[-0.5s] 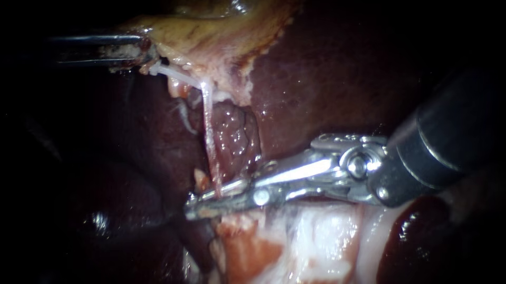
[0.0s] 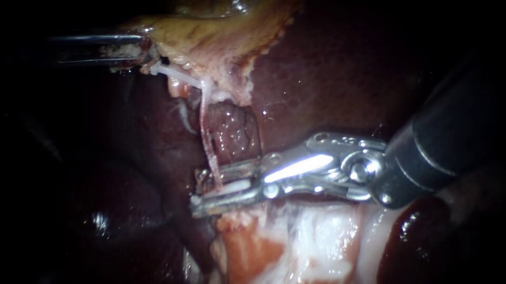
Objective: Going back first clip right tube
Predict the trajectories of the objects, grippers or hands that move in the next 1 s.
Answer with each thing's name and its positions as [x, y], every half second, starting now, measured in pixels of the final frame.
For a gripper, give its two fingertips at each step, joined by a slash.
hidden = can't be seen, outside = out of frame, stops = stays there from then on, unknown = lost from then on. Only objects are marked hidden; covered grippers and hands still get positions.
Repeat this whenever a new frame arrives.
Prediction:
white surgical clip: [225, 190] [244, 185] [233, 188]
thin pink tissue tube: [208, 142] [227, 140] [224, 140]
right gripper: [198, 176]/[193, 211] [247, 156]/[244, 204] [301, 129]/[298, 183]

